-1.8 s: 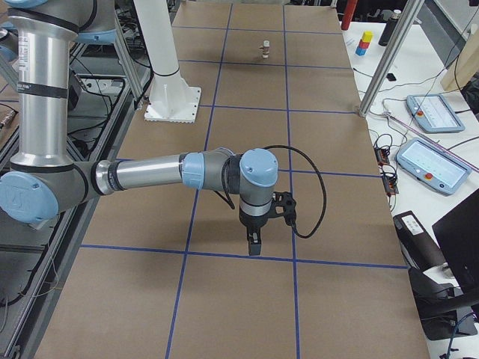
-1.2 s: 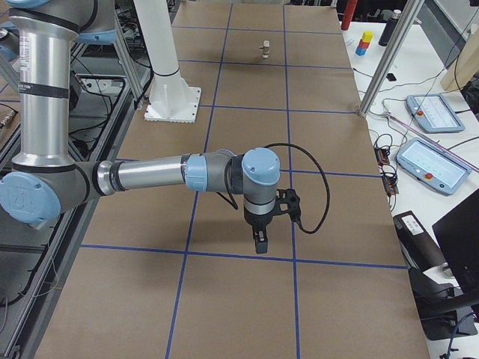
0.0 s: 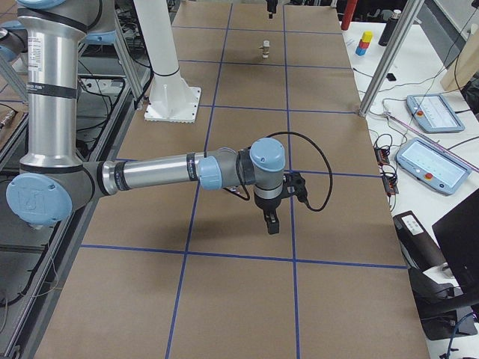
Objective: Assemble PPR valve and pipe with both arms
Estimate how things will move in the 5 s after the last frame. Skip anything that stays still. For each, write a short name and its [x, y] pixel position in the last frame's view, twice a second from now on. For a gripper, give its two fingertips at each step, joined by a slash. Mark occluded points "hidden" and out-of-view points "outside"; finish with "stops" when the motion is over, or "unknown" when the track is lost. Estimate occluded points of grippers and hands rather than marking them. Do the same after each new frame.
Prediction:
white and brass PPR valve: [266, 49] [266, 49] [266, 49] [266, 49] [265, 48] [265, 47] [263, 59] [260, 76] [258, 90] [259, 95] [260, 101]
robot's left gripper: [273, 16]/[270, 21] [268, 35]/[264, 41] [265, 42]/[261, 49] [266, 45]/[262, 52] [266, 49]/[264, 52] [265, 47]/[263, 51] [264, 53]/[262, 57] [257, 74]/[257, 78] [259, 90]/[259, 95] [260, 98]/[260, 103] [260, 99]/[260, 104]

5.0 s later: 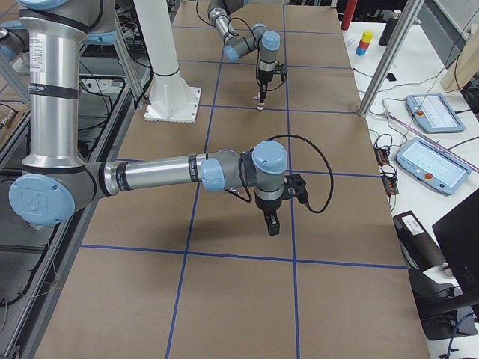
robot's left gripper: [260, 99]/[260, 104] [261, 95]/[261, 105] [263, 84]/[263, 93] [261, 58]/[259, 66] [261, 47]/[257, 55] stops
robot's right gripper: [265, 208]/[272, 232] [265, 208]/[272, 232] [265, 205]/[272, 229] [266, 183]/[270, 206] [263, 167]/[264, 188] [252, 173]/[253, 192] [248, 173]/[247, 191] [242, 174]/[242, 192] [239, 178]/[239, 192] [237, 182]/[236, 191] [235, 184]/[235, 192]

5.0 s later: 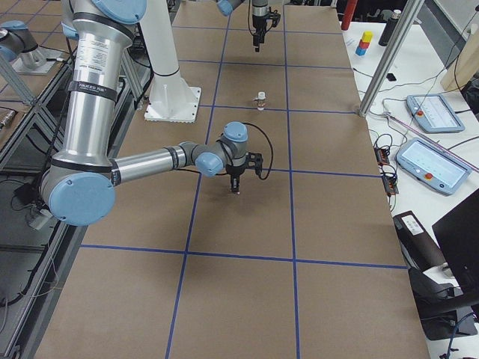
small metal pipe fitting: [235, 188] [239, 186] [253, 159] [264, 129] [260, 100] [261, 92] [263, 84] [263, 83] [263, 86] stops
robot's left gripper: [261, 46]/[257, 54] [262, 45]/[257, 53] [268, 34]/[263, 42] [278, 14]/[270, 22] outside/[276, 4] outside stops
robot's right gripper: [235, 184]/[235, 192] [238, 182]/[238, 187] [254, 161]/[254, 166] [266, 120]/[265, 125] [261, 96]/[260, 100] [259, 84]/[257, 87] [263, 77]/[261, 80] [265, 80]/[263, 82] [264, 83]/[262, 85] [263, 85]/[261, 87] [261, 87]/[259, 89]

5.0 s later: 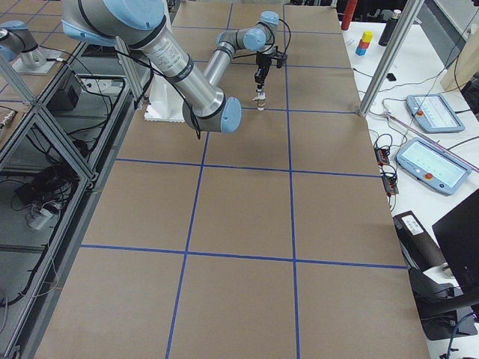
robot's right gripper: [261, 87]/[259, 89] [261, 86]/[259, 88] [261, 87]/[259, 89] [260, 87]/[258, 89] [260, 88]/[259, 91] [260, 89]/[258, 92] [261, 88]/[258, 93] [262, 87]/[258, 93] [275, 79]/[270, 88] [294, 97]/[293, 109] [299, 128]/[302, 144]

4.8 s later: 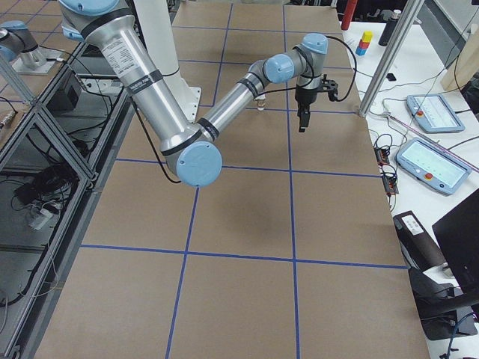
robot's right gripper: [299, 117]/[301, 132] [295, 158]/[301, 176] [279, 199]/[284, 222] [254, 232]/[257, 258] [251, 236]/[252, 263] [251, 235]/[253, 262] stops

